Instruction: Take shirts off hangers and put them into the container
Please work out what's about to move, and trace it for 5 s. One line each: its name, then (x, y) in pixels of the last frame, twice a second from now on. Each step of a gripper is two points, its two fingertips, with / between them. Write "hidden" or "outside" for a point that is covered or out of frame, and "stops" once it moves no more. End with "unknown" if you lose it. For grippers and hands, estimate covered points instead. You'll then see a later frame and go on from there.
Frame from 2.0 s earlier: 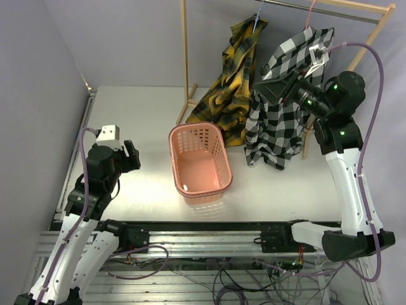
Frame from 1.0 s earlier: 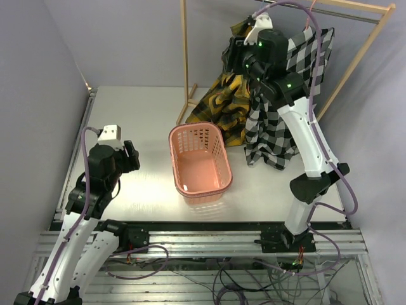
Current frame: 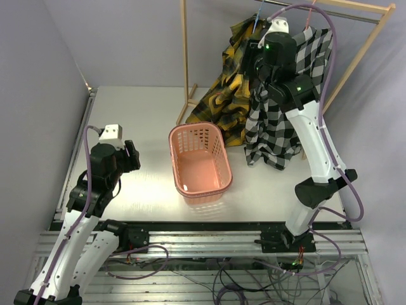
yellow plaid shirt: (231, 93) (231, 91) (232, 90) (232, 87) (236, 87) (244, 88) (254, 117) (259, 153) (260, 166) (266, 171) (266, 172)
blue wire hanger: (251, 42) (251, 42) (251, 42) (250, 40) (254, 35) (260, 43) (264, 76) (261, 121) (259, 139) (264, 140) (266, 142)
left gripper: (118, 143)/(129, 141) (118, 143)/(129, 141) (118, 143)/(129, 141) (117, 143)/(128, 141) (118, 142)/(129, 140) (123, 142)/(134, 140) (143, 118)/(161, 125) (196, 110)/(208, 119) (211, 116)/(222, 127) (227, 120)/(236, 130) (234, 124)/(238, 128)
right gripper: (240, 69)/(250, 55) (244, 73)/(251, 62) (247, 76)/(252, 68) (253, 77)/(255, 74) (259, 69)/(262, 65) (269, 72)/(271, 69) (282, 114)/(284, 111) (285, 157)/(287, 153) (285, 175)/(286, 172) (291, 177)/(292, 174) (295, 178)/(296, 174)

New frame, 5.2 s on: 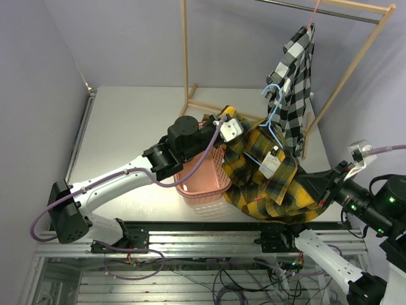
yellow plaid shirt: (266, 172) (263, 159) (259, 146) (258, 148) (258, 149) (260, 149) (261, 148) (259, 143) (243, 131) (228, 128) (236, 136)
blue wire hanger: (267, 143) (268, 126) (270, 109) (271, 111) (274, 112) (278, 113) (276, 113) (265, 108) (236, 84) (230, 76) (256, 99)
left gripper: (236, 125)/(239, 128) (235, 110)/(239, 113) (235, 95)/(238, 97) (242, 97)/(245, 100) (247, 100)/(250, 102) (248, 101)/(251, 103) (243, 97)/(246, 100) (226, 90)/(229, 92) (194, 71)/(197, 73) (187, 67)/(190, 70) (221, 77)/(224, 80)
right gripper: (296, 178)/(297, 175) (293, 162)/(299, 157) (290, 147)/(301, 139) (285, 149)/(297, 135) (285, 150)/(297, 133) (302, 148)/(310, 136) (325, 147)/(328, 143) (328, 146)/(331, 140) (335, 146)/(339, 129) (322, 150)/(328, 134) (307, 140)/(321, 134)

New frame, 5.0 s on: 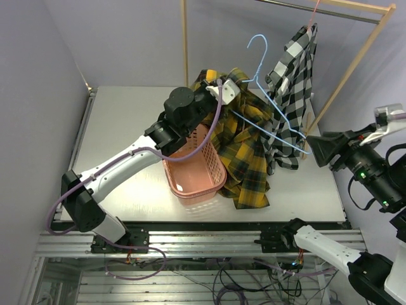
yellow plaid shirt: (237, 137) (239, 138) (242, 140) (241, 142) (240, 145) (238, 148) stops
blue wire hanger: (259, 102) (265, 105) (274, 105) (275, 105) (281, 97) (288, 89) (247, 56) (237, 48) (230, 42) (222, 36) (223, 36)
left gripper: (225, 78)/(228, 81) (229, 79)/(233, 82) (243, 78)/(251, 86) (201, 95)/(217, 104) (187, 109)/(203, 118) (174, 124)/(190, 131) (163, 123)/(180, 130) (161, 124)/(177, 130) (159, 124)/(176, 130) stops
right gripper: (306, 139)/(320, 134) (293, 140)/(300, 135) (294, 139)/(296, 135) (296, 136)/(298, 133) (302, 133)/(304, 129) (308, 129)/(309, 126) (264, 89)/(266, 86) (252, 78)/(258, 70) (242, 68)/(251, 56) (232, 59)/(245, 41) (241, 102)/(257, 83)

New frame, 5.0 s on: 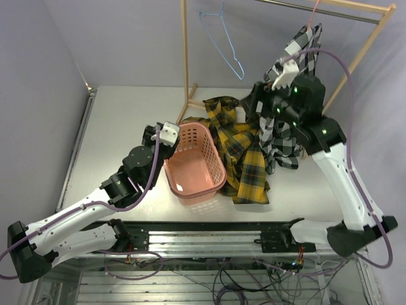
yellow plaid shirt: (238, 148) (238, 148) (237, 147) (236, 146) (242, 148) (255, 155) (267, 162) (264, 144) (253, 100) (258, 107) (266, 115)
black-and-white checked shirt: (289, 100) (289, 98) (291, 95) (293, 91) (296, 92) (298, 95) (301, 99) (295, 121) (287, 121) stops
left gripper: (157, 125)/(174, 130) (155, 125)/(172, 131) (155, 125)/(172, 131) (158, 125)/(174, 131) (158, 126)/(174, 133) (154, 127)/(172, 134) (151, 128)/(169, 136) (150, 128)/(169, 136) (153, 127)/(172, 133) (184, 132)/(201, 150) (212, 133)/(218, 148)
right gripper: (241, 104)/(257, 85) (237, 141)/(245, 120) (233, 159)/(237, 137) (233, 157)/(236, 142) (243, 151)/(246, 144) (261, 143)/(263, 138) (278, 135)/(280, 132) (277, 102)/(279, 99) (270, 59)/(271, 55) (274, 61)/(275, 57) (284, 73)/(286, 69)

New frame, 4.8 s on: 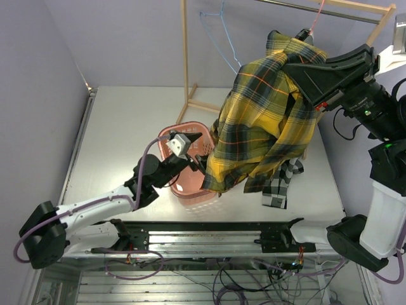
yellow plaid shirt: (265, 112) (269, 119) (247, 116) (220, 117) (224, 114) (217, 117) (226, 120) (237, 117) (222, 118) (205, 120) (203, 124)
left gripper: (202, 134)/(211, 157) (226, 132)/(228, 136) (203, 97)/(204, 102) (193, 104)/(194, 108) (210, 107)/(211, 112) (207, 93)/(208, 97) (216, 105)/(218, 110) (225, 98)/(227, 103) (189, 102)/(198, 108) (149, 107)/(167, 115) (152, 118)/(171, 127)
right gripper: (282, 69)/(284, 64) (287, 79)/(289, 74) (273, 74)/(274, 70) (229, 65)/(230, 61) (223, 71)/(225, 68) (227, 76)/(228, 73) (224, 77)/(225, 74) (224, 76)/(226, 73) (218, 76)/(220, 73) (212, 76)/(213, 73) (206, 79)/(207, 76)

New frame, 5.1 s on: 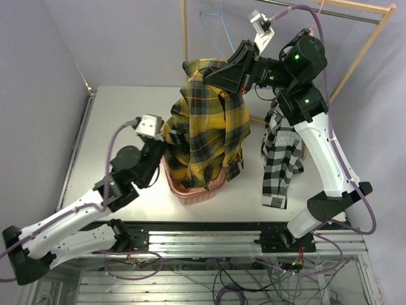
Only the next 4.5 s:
yellow plaid shirt: (207, 126) (206, 127) (200, 131) (194, 143) (189, 156) (192, 155) (194, 156) stops
left gripper: (164, 123)/(182, 133) (163, 113)/(179, 117) (143, 128)/(161, 131) (131, 135)/(151, 140) (132, 137)/(151, 143) (138, 139)/(155, 146) (139, 140)/(155, 148) (141, 141)/(155, 149) (144, 138)/(159, 143) (143, 139)/(158, 141)
right gripper: (204, 81)/(205, 78) (204, 81)/(205, 78) (199, 85)/(201, 82) (188, 104)/(189, 100) (189, 144)/(191, 141) (187, 160)/(190, 157) (189, 167)/(192, 165) (186, 167)/(193, 162) (195, 148)/(200, 134) (202, 136)/(201, 115)

